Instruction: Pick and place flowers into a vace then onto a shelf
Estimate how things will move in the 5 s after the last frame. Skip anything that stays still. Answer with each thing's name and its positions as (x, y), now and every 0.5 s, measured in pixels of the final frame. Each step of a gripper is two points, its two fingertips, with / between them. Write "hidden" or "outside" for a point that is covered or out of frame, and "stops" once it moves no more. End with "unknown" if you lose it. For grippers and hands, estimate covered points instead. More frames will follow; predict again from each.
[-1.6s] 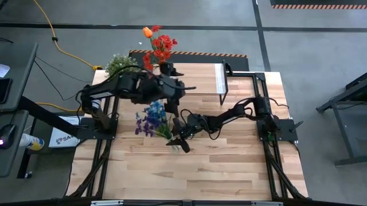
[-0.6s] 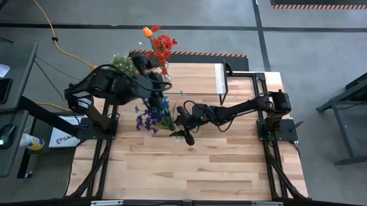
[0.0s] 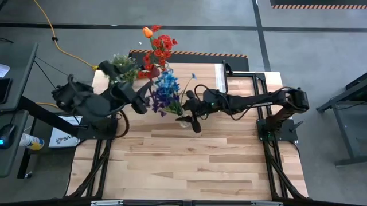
glass vase with blue and purple flowers: (171, 97) (184, 82) (197, 67) (208, 52) (214, 42) (215, 44) (213, 48) stops
robot's left gripper: (141, 61)/(154, 80) (129, 67)/(145, 86) (127, 76)/(142, 96) (132, 83)/(145, 103) (140, 100)/(147, 121) (142, 104)/(147, 125) (142, 105)/(147, 126) stops
robot's right gripper: (176, 120)/(174, 113) (183, 113)/(183, 106) (194, 95)/(196, 88) (202, 76)/(205, 70) (206, 64)/(210, 58) (206, 66)/(209, 62) (201, 71)/(204, 66) (200, 69)/(203, 65) (200, 68)/(204, 64) stops

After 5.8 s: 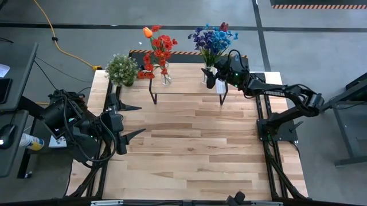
robot's left gripper: (143, 108)/(147, 129) (143, 109)/(147, 130) (143, 110)/(147, 131) (143, 110)/(147, 131) (143, 110)/(147, 131) (144, 115)/(146, 136) (144, 123)/(146, 143) (144, 125)/(148, 141) (150, 135)/(152, 149) (158, 136)/(159, 148) (152, 112)/(153, 125)
robot's right gripper: (201, 69)/(206, 62) (204, 70)/(209, 64) (207, 72)/(212, 65) (207, 74)/(212, 67) (221, 73)/(227, 66) (238, 77)/(244, 70) (256, 80)/(261, 72) (266, 87)/(271, 80) (263, 95)/(266, 87) (260, 97)/(263, 89) (252, 97)/(255, 90)

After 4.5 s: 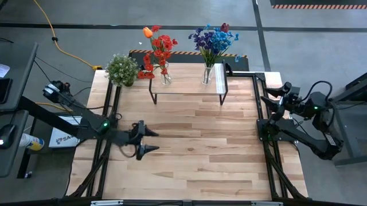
robot's left gripper: (158, 136)/(159, 148) (152, 112)/(153, 125) (143, 109)/(144, 121) (144, 108)/(146, 120) (146, 110)/(148, 122) stops
robot's right gripper: (260, 97)/(263, 89) (252, 97)/(255, 90) (249, 99)/(251, 91) (239, 99)/(241, 92) (236, 104)/(237, 97) (233, 106)/(235, 99) stops

